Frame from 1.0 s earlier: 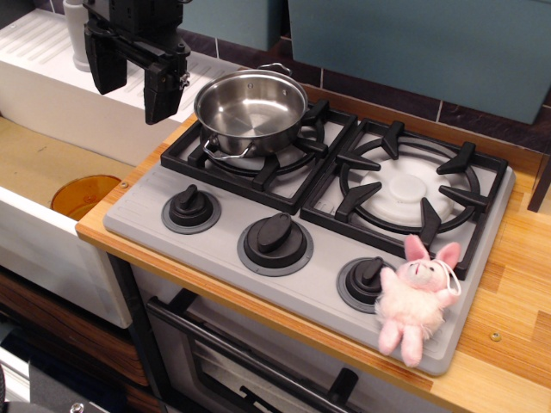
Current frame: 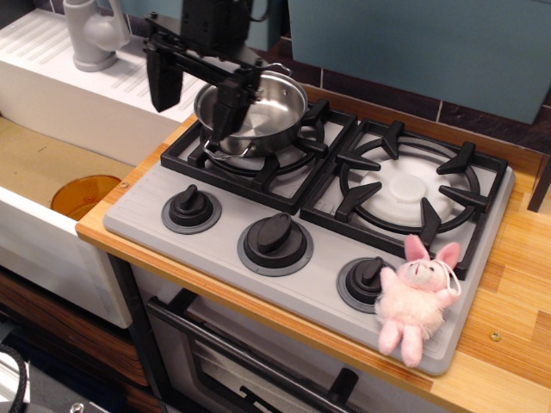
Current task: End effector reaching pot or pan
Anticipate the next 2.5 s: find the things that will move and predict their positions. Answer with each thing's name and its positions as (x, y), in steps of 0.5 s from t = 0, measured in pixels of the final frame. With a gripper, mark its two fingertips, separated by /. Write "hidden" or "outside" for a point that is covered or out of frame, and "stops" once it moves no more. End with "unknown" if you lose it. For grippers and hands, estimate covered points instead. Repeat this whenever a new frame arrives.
black robot gripper: (163, 110)/(218, 140) (201, 109)/(267, 136) (234, 113)/(301, 138) (252, 118)/(318, 141) (270, 123)/(335, 145) (285, 127)/(348, 148)

